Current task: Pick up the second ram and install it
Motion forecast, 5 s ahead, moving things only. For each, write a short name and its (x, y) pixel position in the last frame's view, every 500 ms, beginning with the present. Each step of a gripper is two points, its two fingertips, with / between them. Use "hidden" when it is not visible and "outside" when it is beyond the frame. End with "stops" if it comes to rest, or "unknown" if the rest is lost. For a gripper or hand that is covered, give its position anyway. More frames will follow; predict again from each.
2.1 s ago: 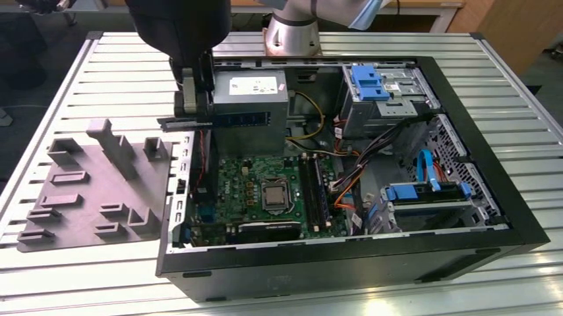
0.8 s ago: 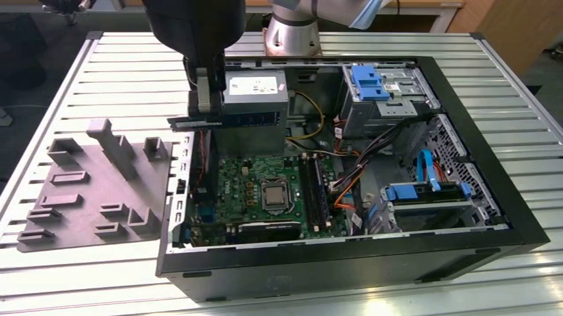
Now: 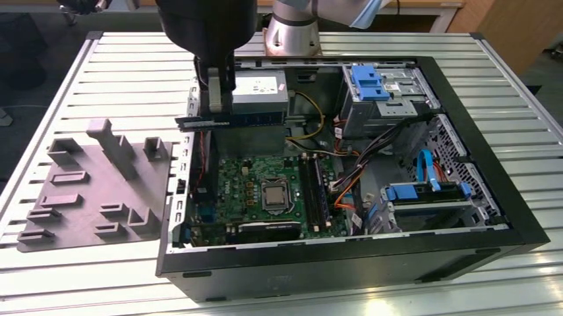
blue RAM stick: (230, 121) (236, 121) (240, 121) (245, 121) (250, 121) (254, 121) (257, 122) (261, 122) (265, 123) (268, 123) (271, 124)
gripper: (224, 123)/(224, 125) (229, 123)/(229, 125) (233, 124)/(233, 125) (238, 124)/(238, 125) (242, 124)/(243, 125) (247, 124)/(247, 125) (251, 124)/(251, 126) (255, 124)/(255, 126) (259, 125)/(259, 126) (262, 125)/(262, 126) (265, 125)/(266, 127)

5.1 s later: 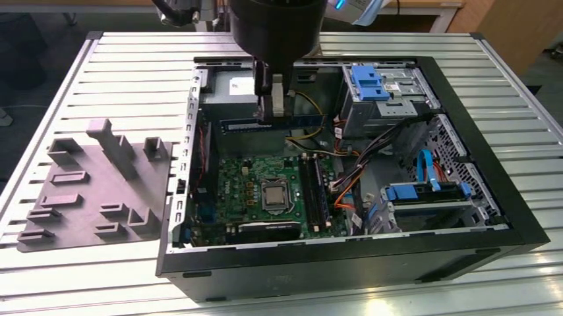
blue RAM stick: (272, 124) (275, 124) (278, 125) (280, 126) (283, 126) (283, 126) (283, 127) (283, 129) stops
gripper: (266, 126)/(266, 127) (269, 126)/(269, 127) (272, 127)/(272, 128) (275, 127)/(275, 128) (277, 128)/(278, 129) (278, 128)/(278, 129) (278, 129)/(278, 130) (278, 130)/(278, 132) stops

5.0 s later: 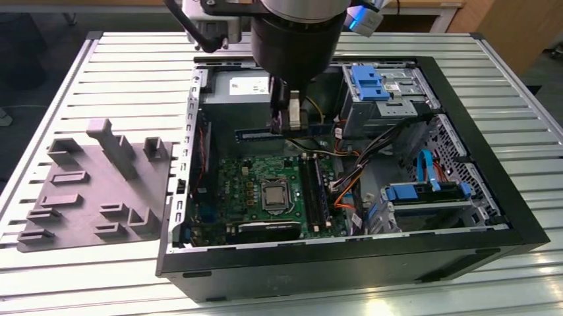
blue RAM stick: (284, 133) (284, 134) (284, 135) (285, 136) (285, 137) (285, 138) (285, 139) (286, 140) (286, 142) stops
gripper: (279, 135)/(279, 136) (280, 136)/(280, 137) (280, 137)/(280, 138) (280, 138)/(280, 139) (280, 139)/(280, 140) (281, 140)/(281, 141) (281, 141)/(281, 142) (281, 142)/(281, 143) (282, 144)/(282, 145) stops

